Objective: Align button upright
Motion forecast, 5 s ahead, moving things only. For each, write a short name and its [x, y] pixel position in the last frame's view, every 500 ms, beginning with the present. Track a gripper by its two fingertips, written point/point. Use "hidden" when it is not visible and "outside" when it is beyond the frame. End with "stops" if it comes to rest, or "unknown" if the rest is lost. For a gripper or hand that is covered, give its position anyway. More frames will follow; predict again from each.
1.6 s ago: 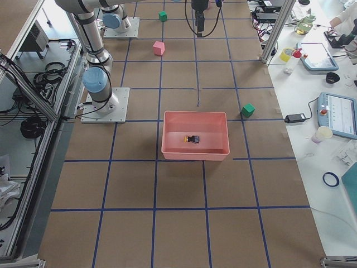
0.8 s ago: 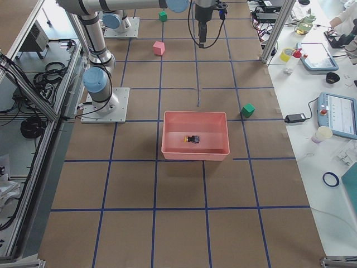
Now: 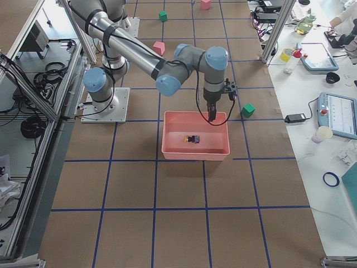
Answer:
yellow-capped black push button: [192, 139] [192, 139] [192, 139] [192, 139] [192, 139] [192, 139] [192, 139] [192, 139] [192, 138] [193, 137] [197, 132]
robot's right gripper: [209, 106]/[211, 121] [204, 122]/[204, 136] [201, 128]/[200, 142] [201, 130]/[199, 144] [200, 130]/[199, 145] [198, 130]/[197, 144] [198, 130]/[196, 144] [196, 130]/[195, 144] [195, 132]/[194, 143] [195, 135]/[194, 141] [197, 135]/[197, 141]

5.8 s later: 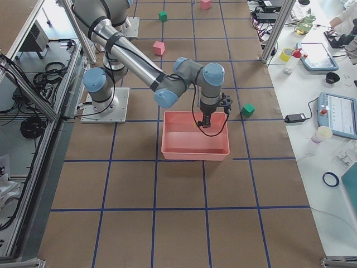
yellow-capped black push button: [203, 124] [203, 99] [203, 75] [203, 56] [200, 56] [197, 56] [195, 57] stops
robot's right gripper: [205, 122]/[205, 128] [212, 93]/[213, 98] [210, 63]/[210, 67] [204, 52]/[203, 57] [198, 51]/[198, 55] [197, 54]/[197, 58] [196, 55]/[196, 59] [194, 54]/[195, 60] [195, 45]/[197, 55] [195, 40]/[197, 50] [190, 39]/[192, 50]

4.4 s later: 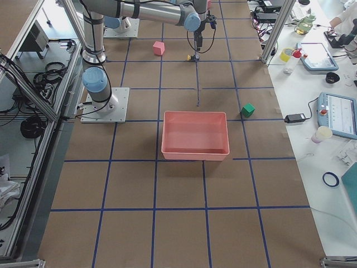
robot's left gripper: outside outside outside outside/[185, 6] [191, 9]/[191, 17] [193, 19]/[193, 27] [191, 32]/[192, 40] [190, 45]/[192, 52] [188, 54]/[189, 61] stops
robot's right gripper: [196, 41]/[198, 50] [191, 39]/[193, 50] [190, 36]/[193, 48] stops

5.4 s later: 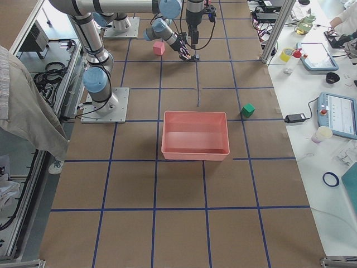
yellow-capped black push button: [194, 58] [195, 52] [196, 45] [197, 42] [197, 48] [197, 54] stops
robot's left gripper: [190, 57]/[190, 61] [195, 47]/[196, 51] [196, 37]/[198, 41] [193, 41]/[196, 43] [196, 47]/[201, 49] [194, 52]/[199, 54] [193, 54]/[198, 55] [193, 49]/[203, 52] [195, 29]/[205, 32] [187, 2]/[191, 8] outside

